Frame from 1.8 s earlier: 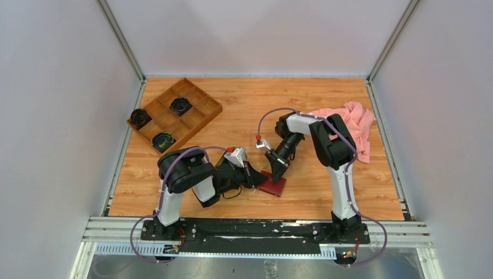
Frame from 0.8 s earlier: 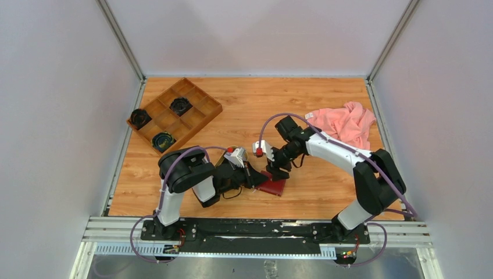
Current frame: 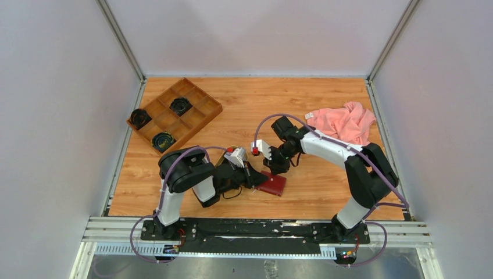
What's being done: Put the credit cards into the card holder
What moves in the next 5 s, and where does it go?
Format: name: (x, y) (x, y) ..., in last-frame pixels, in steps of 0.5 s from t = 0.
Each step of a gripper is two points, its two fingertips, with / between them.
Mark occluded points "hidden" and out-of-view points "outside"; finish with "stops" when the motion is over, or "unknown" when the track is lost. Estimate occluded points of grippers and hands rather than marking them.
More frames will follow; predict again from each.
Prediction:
robot's right gripper: (272, 174)/(272, 171) (273, 173)/(273, 173) (273, 174)/(273, 174) (272, 178)/(272, 178) (272, 178)/(272, 178) (272, 180)/(272, 180) (272, 180)/(272, 180) (272, 181)/(272, 181) (272, 182)/(272, 182) (273, 183)/(273, 183) (272, 178)/(273, 176)

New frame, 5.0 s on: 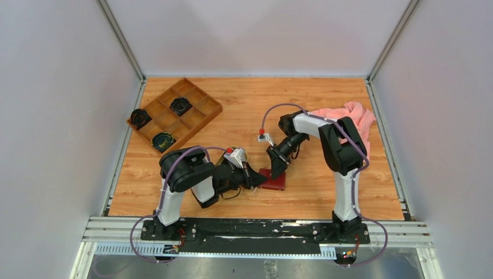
robot's right gripper: (272, 178)/(273, 177) (275, 176)/(275, 173) (273, 177)/(271, 169) (270, 171)/(269, 167) (271, 172)/(270, 166) (273, 172)/(272, 168) (273, 169)/(273, 169) (274, 171)/(274, 171) (273, 178)/(273, 178) stops

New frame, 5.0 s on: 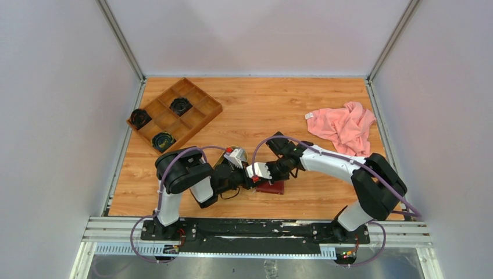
robot's left gripper: (266, 177)/(266, 177) (264, 176)/(264, 176) (260, 175)/(260, 175) (257, 174)/(257, 174) (254, 173)/(254, 173) (264, 172)/(264, 172) (268, 173)/(268, 173) stops

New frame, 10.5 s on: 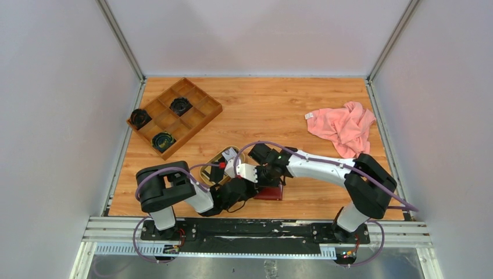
red card holder: (269, 190) (269, 194) (270, 197) (269, 199) (269, 199) (269, 199) (270, 198) (274, 179) (276, 173) stops
robot's left gripper: (265, 184)/(265, 184) (264, 184)/(264, 184) (270, 188)/(270, 188) (269, 188)/(270, 189) (271, 180)/(273, 180) (249, 193)/(253, 195) (249, 198)/(255, 199) (260, 189)/(266, 189) (250, 168)/(264, 173) (255, 165)/(264, 172) (257, 168)/(264, 173)
robot's right gripper: (267, 188)/(267, 188) (265, 193)/(265, 193) (270, 199)/(269, 197) (275, 190)/(273, 185) (276, 188)/(274, 182) (273, 197)/(270, 188) (271, 189)/(271, 189) (272, 164)/(272, 164) (278, 164)/(277, 158) (274, 150)/(272, 140) (278, 159)/(277, 154)

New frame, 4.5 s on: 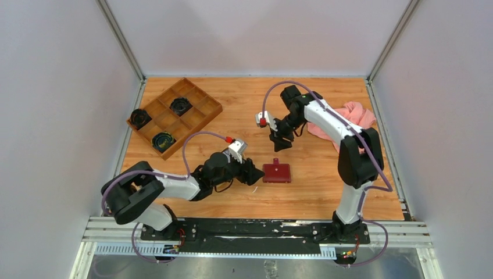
robot's left gripper: (255, 166)/(264, 172) (257, 168)/(264, 173) (269, 144)/(276, 152) (274, 151)/(278, 157) (276, 153)/(280, 157) (278, 155)/(280, 157) (279, 157)/(279, 157) (279, 161)/(279, 161) (278, 165)/(278, 165) stops
robot's right gripper: (275, 151)/(273, 142) (279, 159)/(277, 154) (284, 167)/(284, 166) (286, 165)/(286, 165) (285, 166)/(285, 166) (285, 166)/(285, 166) (284, 166)/(284, 166) (284, 173)/(284, 173) stops

